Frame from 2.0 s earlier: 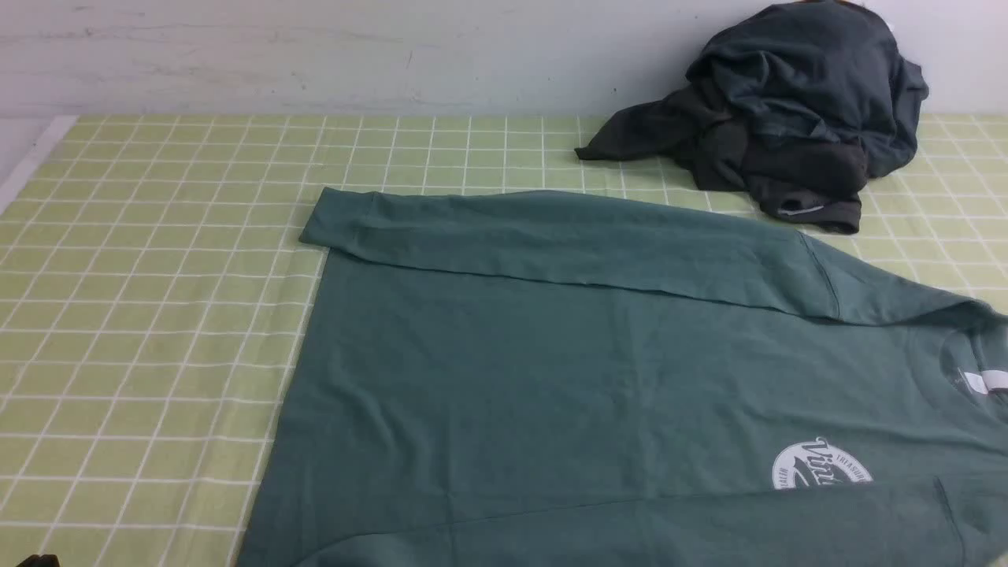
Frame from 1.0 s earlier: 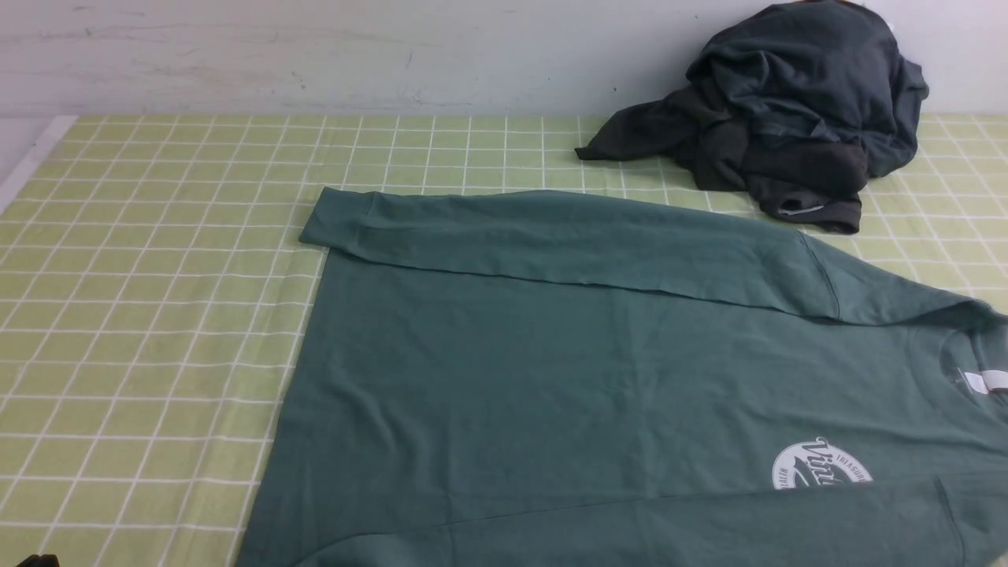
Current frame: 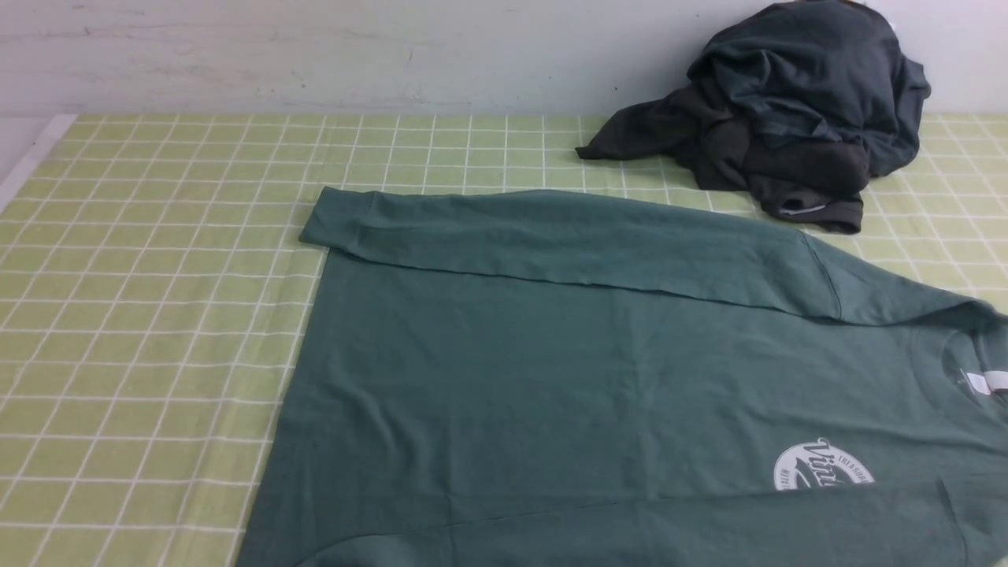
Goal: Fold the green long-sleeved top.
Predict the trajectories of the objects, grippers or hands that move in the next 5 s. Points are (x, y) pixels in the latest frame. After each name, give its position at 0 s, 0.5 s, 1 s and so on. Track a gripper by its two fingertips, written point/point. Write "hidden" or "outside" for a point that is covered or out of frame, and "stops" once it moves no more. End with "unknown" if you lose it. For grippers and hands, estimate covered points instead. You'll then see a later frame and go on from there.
robot's left gripper: outside (21, 372)/(21, 372) outside outside outside outside outside outside (316, 214)/(317, 215) (271, 307)/(273, 308) (295, 215)/(330, 221)
robot's right gripper: outside outside (904, 449)/(904, 449) (866, 444)/(866, 444) (863, 444)/(863, 444) (859, 445)/(859, 445) (855, 446)/(855, 446) (855, 446)/(855, 446) (863, 443)/(863, 443) (867, 438)/(867, 438) (865, 434)/(865, 434)

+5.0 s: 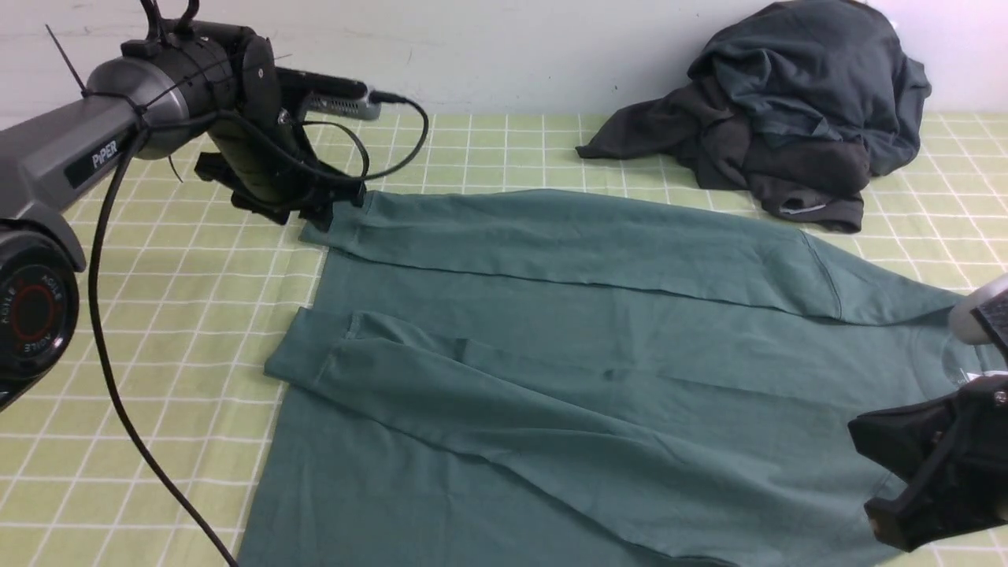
green long-sleeved top: (624, 395) (624, 395) (623, 397) (622, 398) (621, 400) (621, 400) (621, 400) (621, 400) (621, 400) (618, 400) (614, 370)
robot's left gripper: (295, 215)/(330, 221) (319, 235)/(339, 234) (306, 210)/(309, 210) (239, 381)/(244, 381) (221, 490)/(269, 529) outside outside (253, 559)/(254, 560) outside outside (276, 351)/(278, 353)
robot's right gripper: (865, 434)/(865, 434) (870, 431)/(870, 431) (872, 430)/(872, 430) (872, 434)/(872, 434) (869, 450)/(869, 450) (862, 454)/(862, 454) (862, 455)/(862, 455) (897, 510)/(905, 492) (924, 542)/(907, 503) (925, 538)/(924, 536) (893, 329)/(894, 328)

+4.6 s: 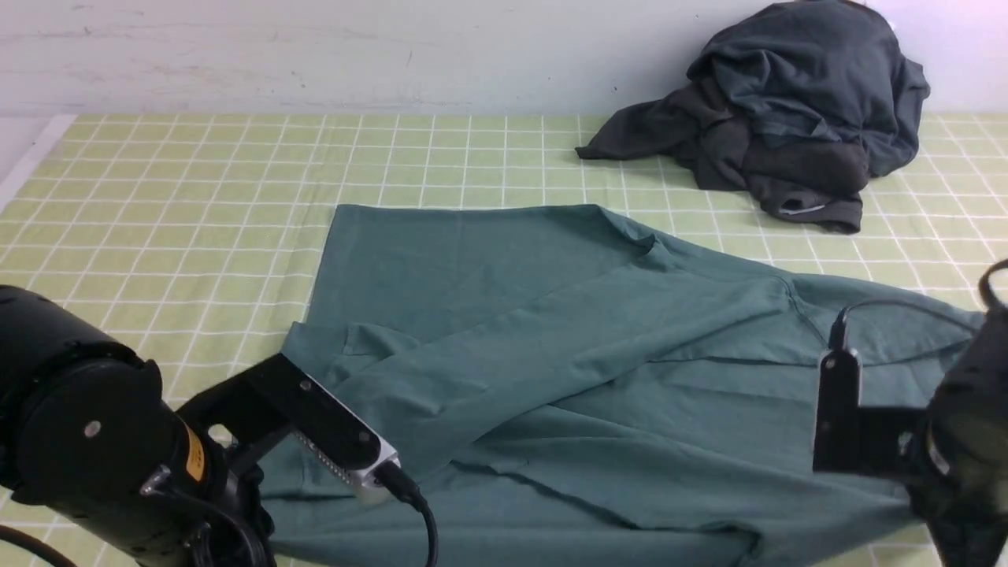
green long-sleeved top: (617, 400) (613, 363) (609, 325) (605, 288) (605, 288) (605, 285) (606, 287) (614, 287) (621, 288) (609, 283) (585, 276)
robot's left gripper: (244, 565)/(244, 565) (281, 281)/(283, 282) (320, 151)/(322, 152) (279, 141)/(324, 151) (351, 208)/(353, 209) (372, 264)/(372, 264) (307, 316)/(307, 316) (274, 261)/(274, 261) (172, 328)/(172, 328) (56, 546)/(56, 546) (75, 457)/(75, 457)
robot's right gripper: (944, 519)/(944, 518) (874, 280)/(875, 279) (807, 226)/(807, 225) (809, 193)/(834, 181) (626, 263)/(626, 263) (671, 188)/(678, 186) (839, 319)/(849, 316) (964, 196)/(980, 194) (1003, 326)/outside outside (689, 79)/(694, 78)

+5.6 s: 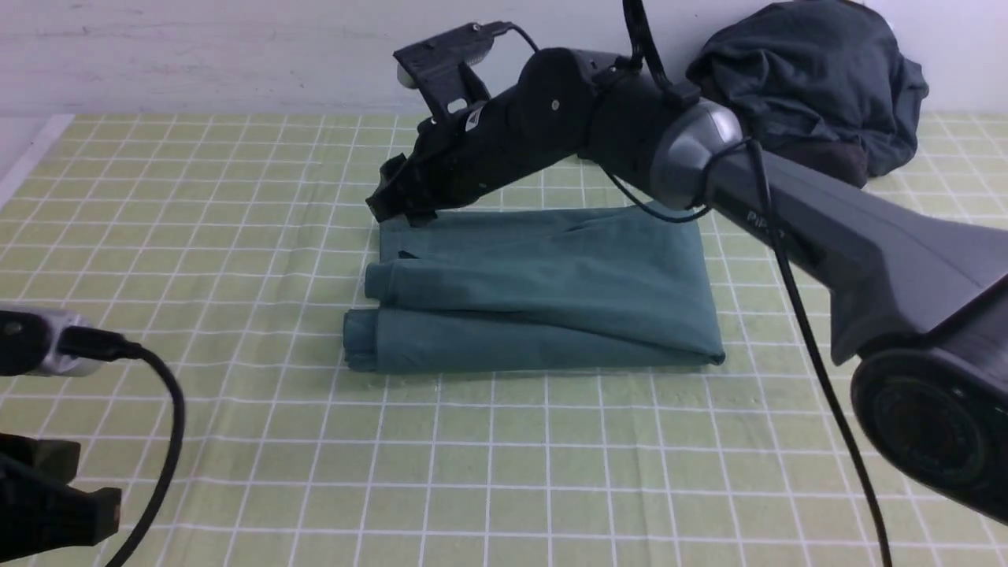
robot's left gripper: (63, 459)/(63, 459) outside outside outside outside outside outside outside outside outside (2, 544)/(2, 544)
robot's right gripper: (379, 206)/(410, 191) (404, 309)/(406, 308) (457, 143)/(483, 119) outside (934, 316)/(934, 316) (947, 519)/(947, 519) outside outside stops

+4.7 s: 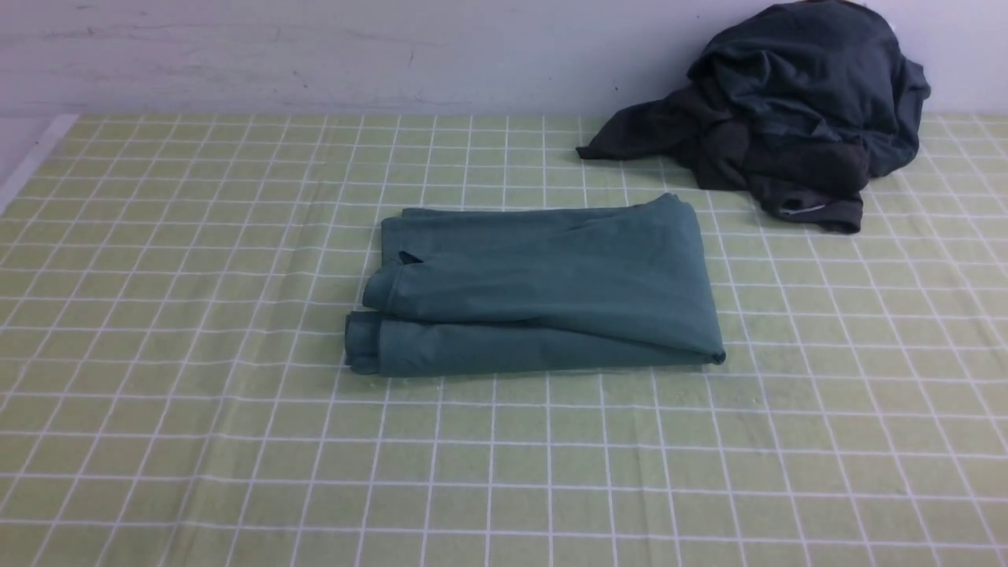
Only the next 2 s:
robot's left gripper: outside (11, 565)/(11, 565) outside stops

